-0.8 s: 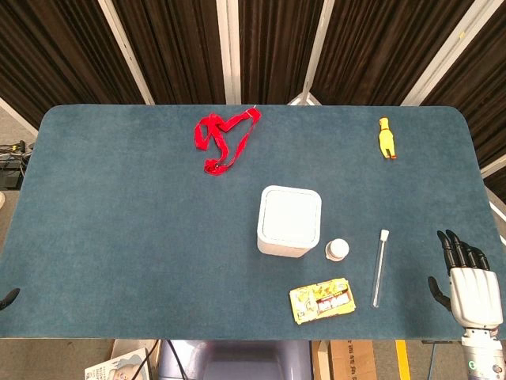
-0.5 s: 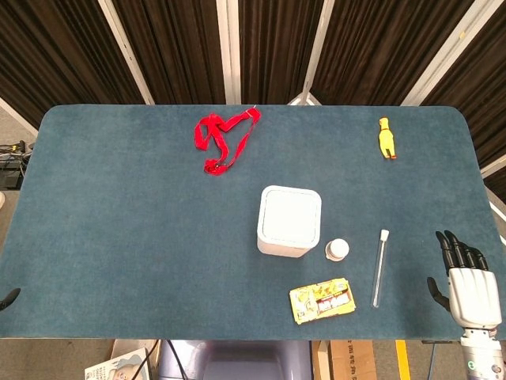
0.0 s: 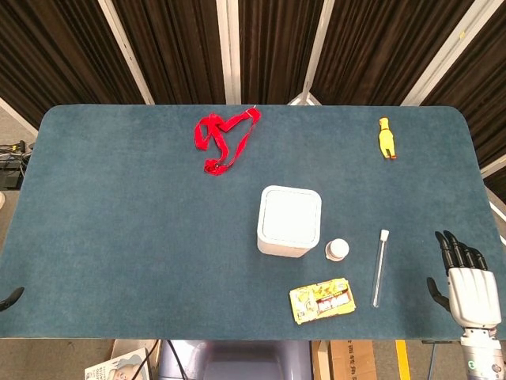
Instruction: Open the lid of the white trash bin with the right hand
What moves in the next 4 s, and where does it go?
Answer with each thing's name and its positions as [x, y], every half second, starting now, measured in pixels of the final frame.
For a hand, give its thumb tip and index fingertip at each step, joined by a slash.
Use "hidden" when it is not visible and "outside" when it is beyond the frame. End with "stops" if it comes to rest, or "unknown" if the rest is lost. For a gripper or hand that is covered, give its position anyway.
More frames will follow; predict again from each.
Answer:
white trash bin lid: [290, 216] [290, 216] [290, 216] [290, 216] [290, 216] [290, 216] [290, 217] [290, 218] [294, 192]
right robot hand: [429, 279]/[437, 233] [398, 268]/[400, 221] [365, 257]/[354, 215] [333, 248]/[312, 211] [327, 248]/[308, 220] [322, 252]/[304, 228] [320, 255]/[302, 233] [319, 255]/[302, 234] [343, 239]/[329, 206]

